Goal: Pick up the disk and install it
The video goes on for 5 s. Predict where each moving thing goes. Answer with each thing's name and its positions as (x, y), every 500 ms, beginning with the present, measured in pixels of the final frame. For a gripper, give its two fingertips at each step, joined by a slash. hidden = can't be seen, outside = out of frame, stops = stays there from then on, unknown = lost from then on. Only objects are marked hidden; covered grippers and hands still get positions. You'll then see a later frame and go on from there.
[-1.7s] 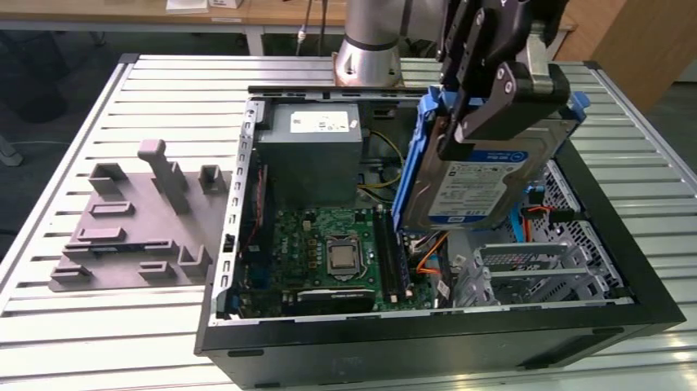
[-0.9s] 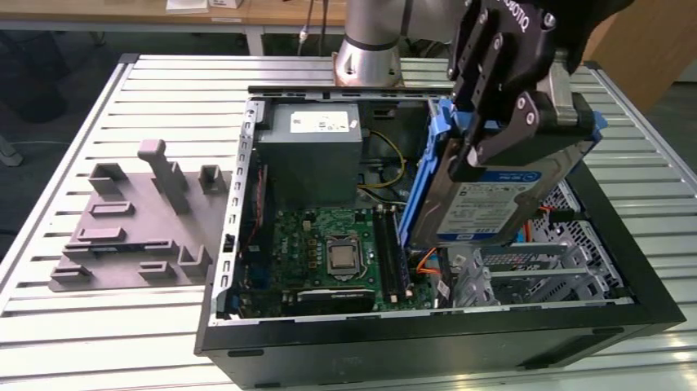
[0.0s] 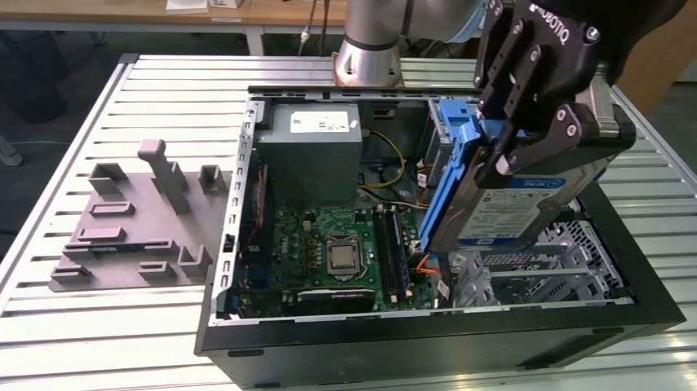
hard disk in blue caddy: (518, 186) (521, 186) (522, 186) (523, 186) (527, 186) (532, 187) (537, 187) (542, 189) (549, 194) (556, 198) (560, 198)
gripper: (477, 154)/(487, 181) (481, 154)/(491, 181) (481, 154)/(491, 181) (482, 155)/(492, 182) (490, 155)/(500, 182) (495, 155)/(505, 182) (495, 156)/(506, 182) (501, 157)/(512, 183) (506, 164)/(517, 191) (518, 166)/(530, 194) (530, 167)/(542, 195)

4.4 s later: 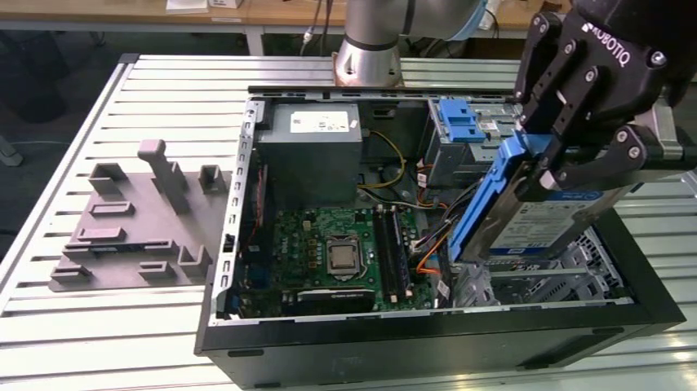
hard disk in blue caddy: (555, 198) (559, 198) (563, 198) (566, 198) (570, 199) (574, 199) (579, 200) (583, 200) stops
gripper: (515, 166)/(527, 194) (527, 167)/(540, 195) (533, 168)/(546, 195) (533, 168)/(546, 195) (533, 168)/(546, 195) (536, 168)/(549, 195) (541, 169)/(555, 196) (550, 170)/(564, 197) (555, 171)/(569, 198) stops

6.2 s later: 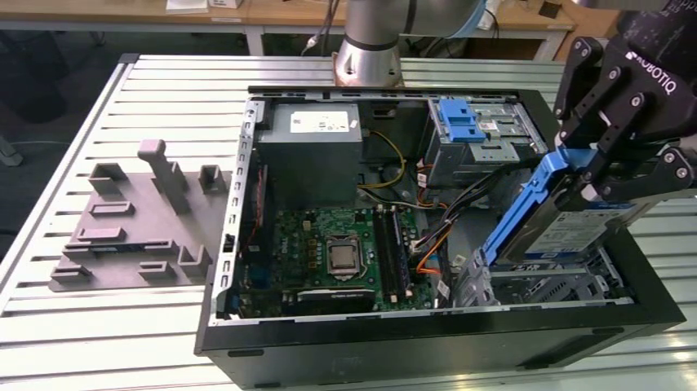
hard disk in blue caddy: (584, 207) (583, 209) (582, 211) (579, 213) (577, 216) (575, 219) (573, 222) (570, 224) (568, 226) stops
gripper: (554, 177)/(567, 204) (552, 178)/(566, 204) (551, 180)/(564, 206) (549, 183)/(562, 209) (547, 185)/(559, 211) (544, 189)/(557, 214) (542, 192)/(554, 217) (540, 194)/(552, 220) (538, 197)/(550, 222) stops

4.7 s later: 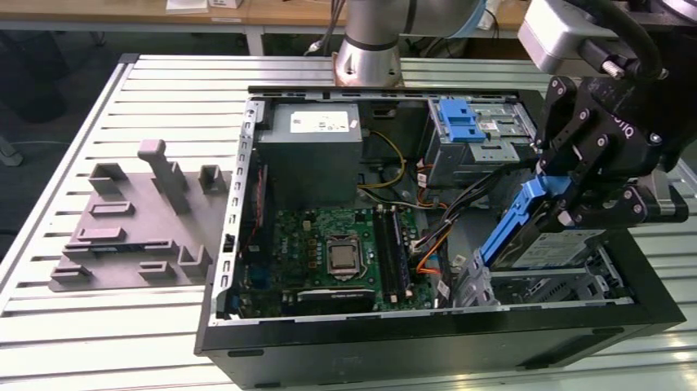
hard disk in blue caddy: (565, 229) (565, 229) (562, 231) (560, 234) (557, 236) (555, 239) (552, 242) (549, 245) (547, 247) (544, 250) (542, 253)
gripper: (536, 200)/(547, 225) (536, 200)/(547, 226) (534, 203)/(545, 228) (531, 206)/(542, 231) (529, 210)/(539, 235) (527, 212)/(537, 237) (524, 216)/(535, 240) (522, 219)/(532, 243) (520, 222)/(530, 246) (518, 225)/(527, 249) (516, 227)/(525, 251)

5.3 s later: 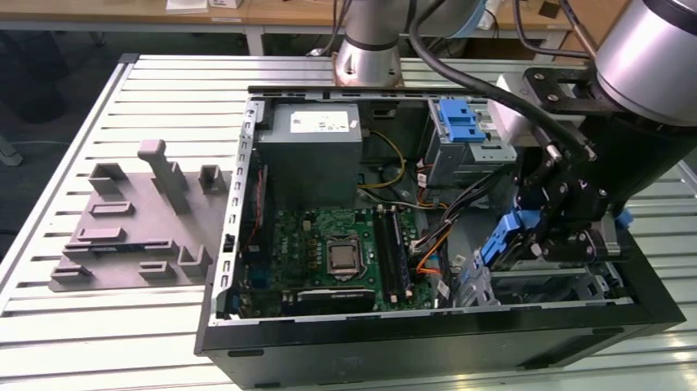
hard disk in blue caddy: (541, 254) (539, 256) (537, 258) (534, 261) (530, 266) (526, 270) (522, 275) stops
gripper: (514, 229)/(523, 253) (513, 231)/(522, 255) (511, 234)/(520, 257) (510, 236)/(518, 259) (509, 236)/(518, 259) (509, 236)/(518, 259) (508, 232)/(519, 262) (509, 233)/(519, 262) (510, 240)/(516, 256) (513, 247)/(513, 248) (513, 247)/(513, 248)

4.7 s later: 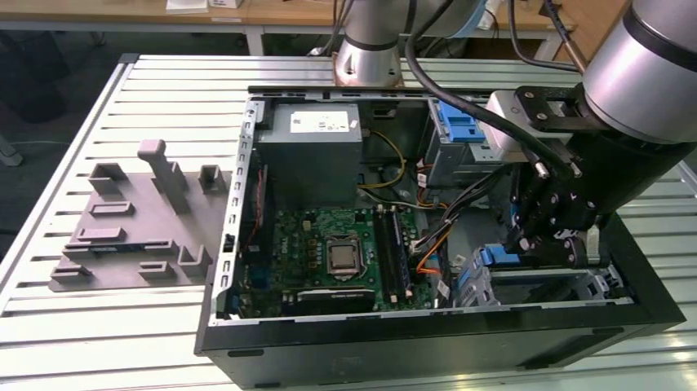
gripper: (513, 247)/(513, 248) (513, 247)/(513, 248) (513, 247)/(513, 248) (517, 247)/(518, 248) (525, 247)/(525, 247) (527, 245)/(527, 246) (531, 243)/(531, 243) (544, 242)/(544, 242) (555, 242)/(555, 242) (557, 241)/(557, 242) (560, 238)/(560, 239)

